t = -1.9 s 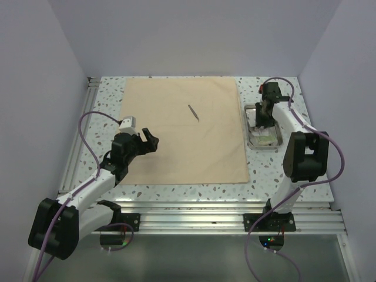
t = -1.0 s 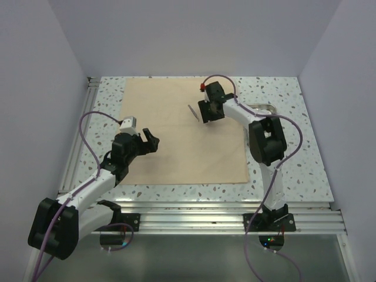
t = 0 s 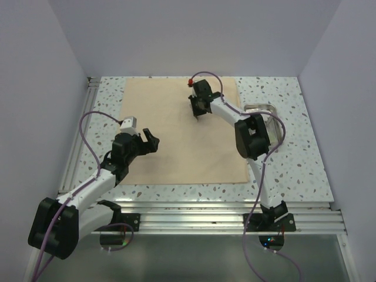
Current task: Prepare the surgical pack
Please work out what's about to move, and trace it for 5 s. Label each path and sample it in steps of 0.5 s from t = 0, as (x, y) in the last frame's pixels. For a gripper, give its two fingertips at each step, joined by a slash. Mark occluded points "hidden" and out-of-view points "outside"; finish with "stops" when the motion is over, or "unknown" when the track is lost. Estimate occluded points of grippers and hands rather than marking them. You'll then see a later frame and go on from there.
metal tweezers: (193, 113) (216, 94) (264, 119) (262, 125) (262, 125) (262, 125) (264, 124) (268, 123) (270, 128) (271, 128) (265, 122)
steel tray of supplies: (263, 126) (263, 126) (263, 126) (263, 126) (263, 126) (263, 126) (265, 126) (268, 125) (271, 129) (271, 128) (264, 123)
robot's left gripper: (142, 141)/(158, 140) (142, 141)/(158, 140) (142, 142)/(158, 140) (142, 141)/(158, 140) (145, 142)/(161, 141) (149, 143)/(165, 143) stops
robot's right gripper: (195, 114)/(196, 114) (217, 95)/(218, 94) (263, 122)/(264, 123) (258, 127)/(265, 129) (278, 125)/(287, 129) (277, 133)/(286, 138) (274, 122)/(284, 127) (281, 131)/(282, 132) (281, 140)/(284, 142) (283, 139)/(283, 139) (281, 132)/(281, 133)

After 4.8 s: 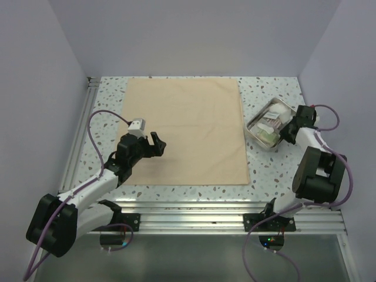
metal tweezers: (272, 122) (250, 121) (216, 134) hidden hidden hidden (207, 145) (208, 145) (212, 145) (220, 146) (220, 147)
steel tray of supplies: (271, 123) (249, 122) (215, 134) (209, 142) (206, 145) (206, 145) (206, 145) (207, 145) (211, 146) (219, 146) (219, 147)
beige wrapping cloth: (183, 131) (183, 131) (183, 131) (183, 131) (183, 131) (183, 131) (183, 131) (184, 131) (189, 131) (199, 130) (201, 131)
robot's left gripper: (149, 143)/(165, 143) (150, 143)/(165, 144) (149, 143)/(165, 143) (148, 142)/(164, 142) (145, 143)/(162, 142) (132, 153)/(150, 146) (128, 170)/(142, 158) (125, 182)/(139, 169) (127, 183)/(140, 170) (131, 164)/(142, 153) (133, 163)/(139, 157)
robot's right gripper: (283, 136)/(283, 136) (262, 134)/(262, 134) (229, 147)/(229, 147) (216, 157)/(217, 158) (213, 139)/(224, 148) (236, 118)/(248, 123) (234, 113)/(244, 117) (237, 113)/(237, 113) (251, 121)/(251, 121) (260, 124)/(260, 124) (261, 124)/(261, 124)

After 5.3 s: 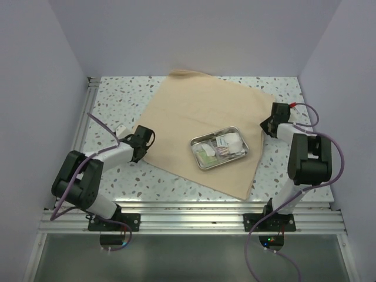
metal tweezers: (221, 148) (212, 152) (209, 152) (206, 152) (206, 149) (207, 147) stops
steel tray of supplies: (220, 148) (211, 152) (208, 152) (205, 152) (205, 149) (205, 146) stops
robot's left gripper: (138, 153)/(138, 153) (134, 136)/(134, 136) (121, 139)/(129, 133) (132, 136)/(147, 129) (152, 146)/(167, 143) (155, 146)/(170, 144) (156, 149)/(170, 147) (155, 146)/(170, 145) (154, 149)/(169, 148) (153, 149)/(168, 149) (151, 151)/(167, 151)
robot's right gripper: (264, 127)/(264, 127) (264, 145)/(264, 145) (264, 139)/(272, 148) (232, 138)/(240, 140) (228, 145)/(232, 146) (229, 140)/(230, 140) (227, 131)/(238, 133) (214, 173)/(225, 169) (209, 205)/(220, 197) (200, 209)/(210, 198) (199, 208)/(206, 200)

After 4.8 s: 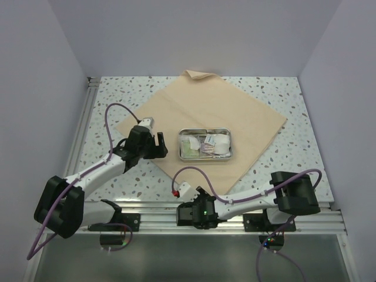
beige wrapping cloth: (203, 137) (203, 137) (203, 137) (203, 134) (202, 129) (202, 127) (202, 126) (202, 126) stops
robot's left gripper: (151, 151)/(167, 151) (151, 151)/(167, 151) (152, 151)/(167, 151) (166, 153)/(179, 156) (180, 153)/(190, 158) (191, 153)/(191, 153) (194, 150)/(194, 150) (194, 150)/(194, 150) (194, 150)/(194, 150) (195, 147)/(195, 147) (185, 141)/(191, 143)
robot's right gripper: (199, 209)/(207, 200) (202, 206)/(208, 199) (207, 202)/(207, 202) (201, 183)/(201, 183) (200, 160)/(200, 160) (197, 154)/(197, 154) (198, 148)/(205, 143) (199, 146)/(206, 141) (200, 143)/(207, 139) (206, 137)/(206, 137) (204, 127)/(204, 127)

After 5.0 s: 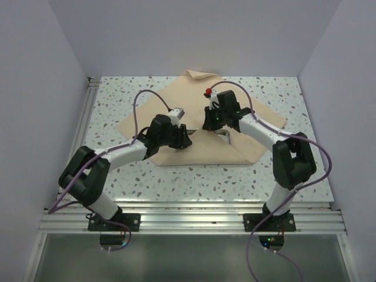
steel tray of supplies: (204, 145) (204, 143) (204, 142) (203, 140) (203, 139) (202, 143) (201, 147) (199, 151) stops
beige wrapping cloth: (202, 123) (202, 122) (202, 121) (201, 120) (201, 119) (202, 123) (202, 127) (203, 131) stops
robot's left gripper: (185, 141)/(191, 143) (175, 137)/(183, 138) (174, 134)/(182, 135) (173, 135)/(181, 136) (169, 134)/(177, 134) (143, 129)/(150, 126) (117, 136)/(126, 131) (116, 134)/(124, 129) (119, 126)/(123, 123) (120, 124)/(120, 124) (128, 126)/(128, 126)
robot's right gripper: (204, 127)/(204, 127) (202, 125)/(202, 125) (203, 125)/(203, 125) (202, 121)/(202, 121) (201, 122)/(201, 122) (200, 127)/(200, 127) (200, 137)/(200, 137) stops

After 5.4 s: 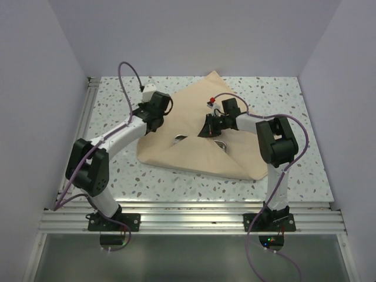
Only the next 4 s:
beige wrapping cloth: (207, 132) (215, 134) (220, 135) (222, 135) stops
robot's left gripper: (149, 116)/(149, 116) (192, 116)/(192, 116) (216, 118)/(216, 118) (227, 127)/(227, 127) (230, 129)/(230, 129) (231, 133)/(231, 133) (231, 133)/(232, 133) (242, 137)/(252, 139) (223, 131)/(235, 133)

